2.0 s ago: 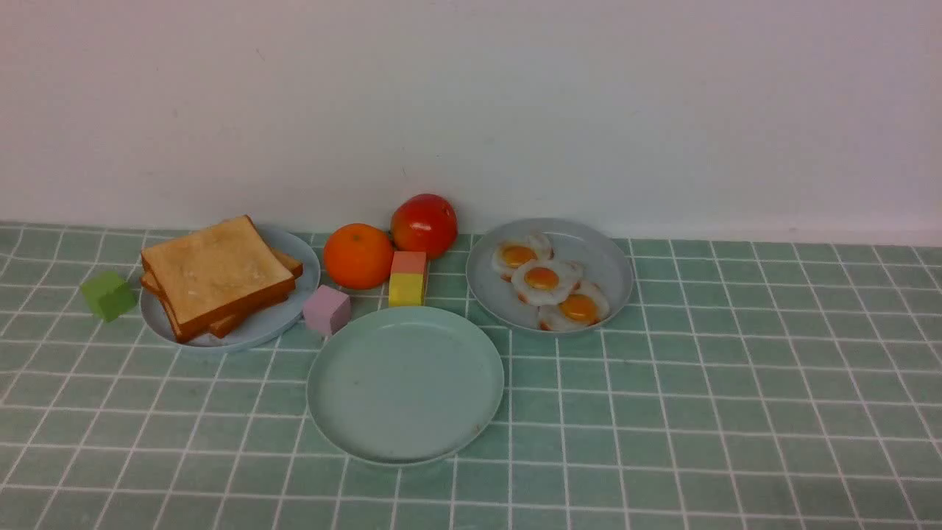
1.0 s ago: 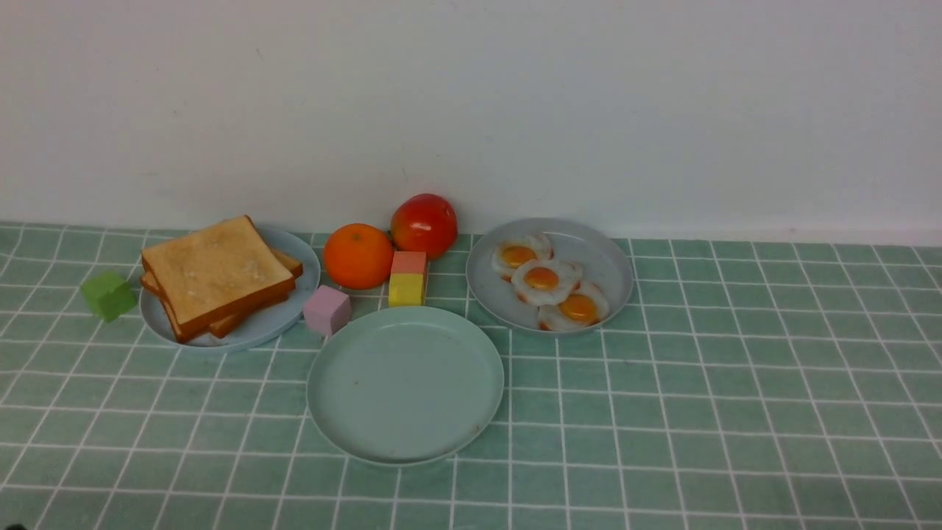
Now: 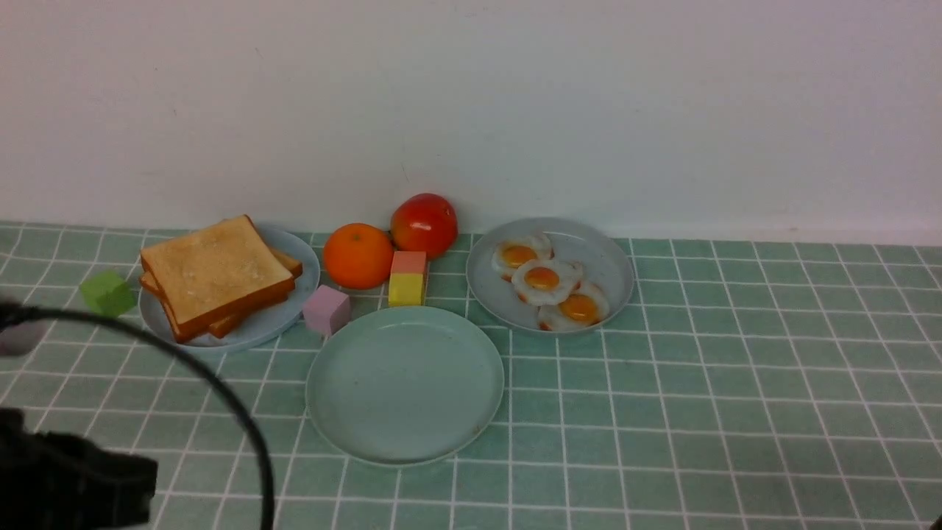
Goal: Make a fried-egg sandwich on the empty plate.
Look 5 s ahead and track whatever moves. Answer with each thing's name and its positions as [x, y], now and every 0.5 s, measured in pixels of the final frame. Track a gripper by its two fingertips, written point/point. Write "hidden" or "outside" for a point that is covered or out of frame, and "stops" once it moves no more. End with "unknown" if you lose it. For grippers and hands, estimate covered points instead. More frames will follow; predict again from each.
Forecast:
toast slice: [216, 272] [216, 272] [216, 272] [213, 268] [210, 264] [247, 286] [344, 345] [409, 386] stops
robot's left gripper: [136, 485]/[136, 485] [225, 296]/[225, 296] [208, 282]/[208, 283] [213, 267]/[241, 301] [226, 288]/[237, 302] [278, 238]/[285, 244] [424, 384]/[429, 393] [413, 372]/[440, 415] [316, 258]/[316, 258] [195, 359]/[195, 359] [199, 358]/[199, 358]
robot's right gripper: outside outside outside outside outside outside outside [928, 416]/outside [714, 287]/[728, 285] [584, 258]/[612, 263] [556, 258]/[582, 269]

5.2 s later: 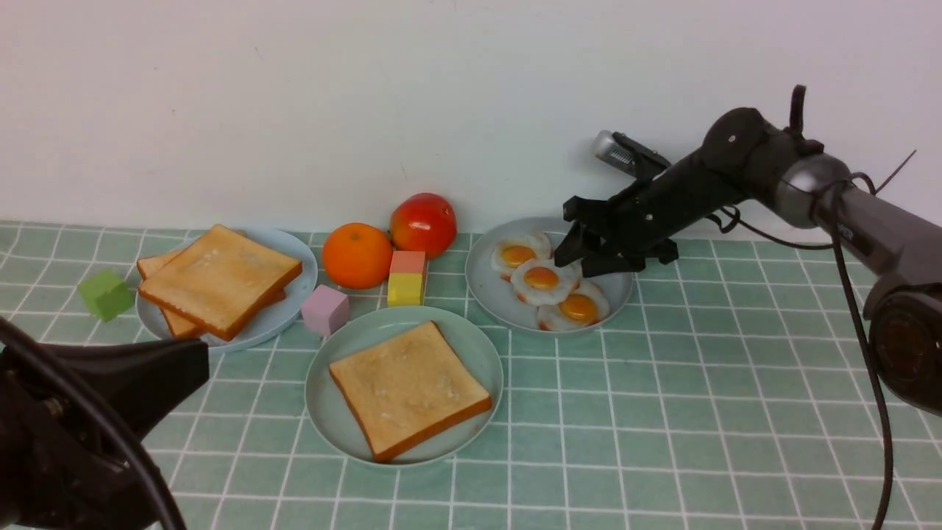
toast slice: [221, 281] [221, 281] [221, 281] [221, 281] [221, 281] [221, 281] [221, 281] [221, 281] [220, 280] [297, 319] [380, 360]
fried egg: [543, 280] [546, 262] [515, 271] [472, 309] [436, 349] [400, 389] stops
robot's left gripper: [199, 358]/[199, 358] [196, 356]/[196, 356] [171, 376]/[171, 376] [173, 372]/[173, 372] [172, 375]/[173, 375] [244, 439]/[246, 440] [222, 290]/[222, 290] [216, 269]/[255, 294] [228, 292]/[261, 314] [244, 239]/[254, 247] [389, 377]/[396, 390]
robot's right gripper: [556, 259]/[582, 269] [570, 257]/[574, 258] [580, 152]/[584, 153] [436, 330]/[441, 330] [417, 346]/[440, 350] [547, 272]/[567, 267] [801, 296]/[804, 296] [833, 353]/[837, 352] [826, 361]/[831, 359] [833, 379]/[841, 376] [859, 391]/[868, 385]

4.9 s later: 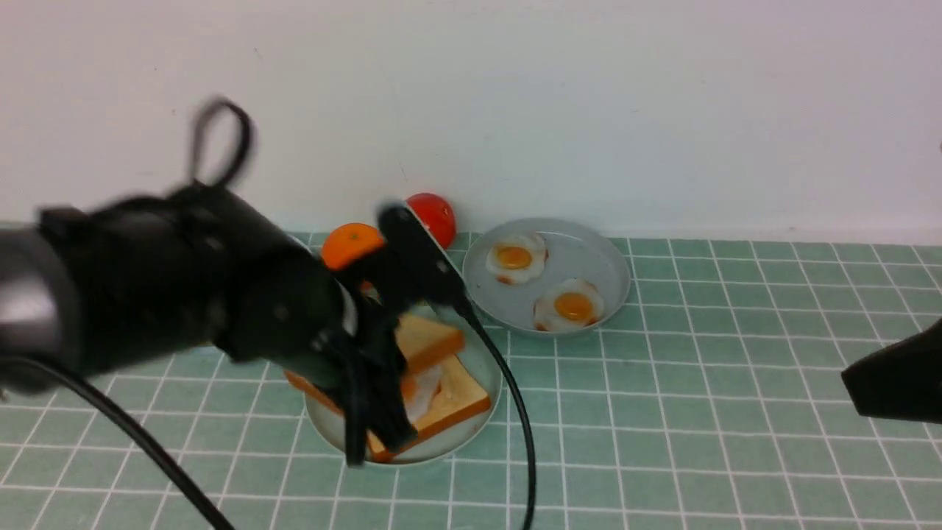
toast slice: [375, 358] [399, 370] [403, 378] stops
robot's left gripper: [373, 363]/[382, 376] [408, 382]/[414, 395] [402, 374]/[425, 414] [332, 295]/[337, 297] [225, 515]/[225, 515] outside outside outside outside outside [112, 525]/[112, 525]
robot's right gripper: [851, 390]/[860, 385] [912, 411]/[922, 403] outside outside outside [924, 514]/[937, 512] outside outside outside stops

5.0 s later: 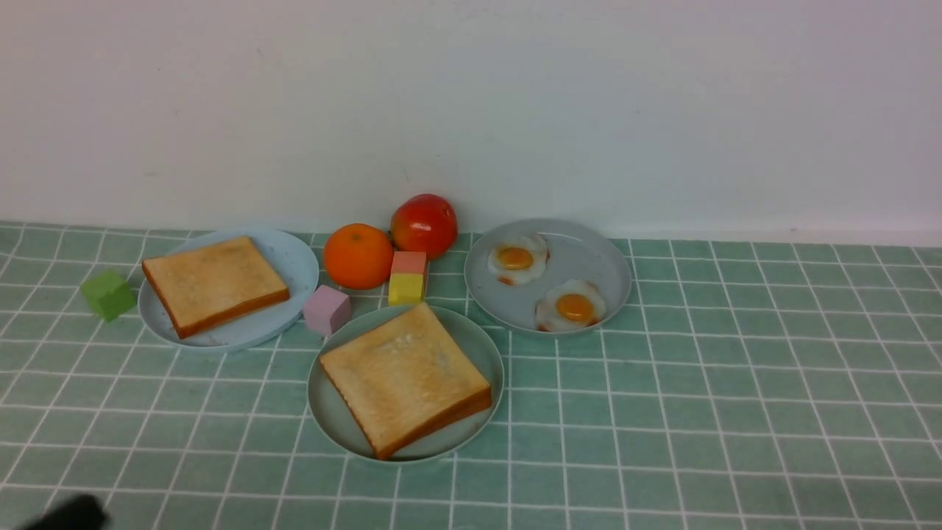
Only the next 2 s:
robot's left gripper: [112, 525]/[112, 525] outside stops

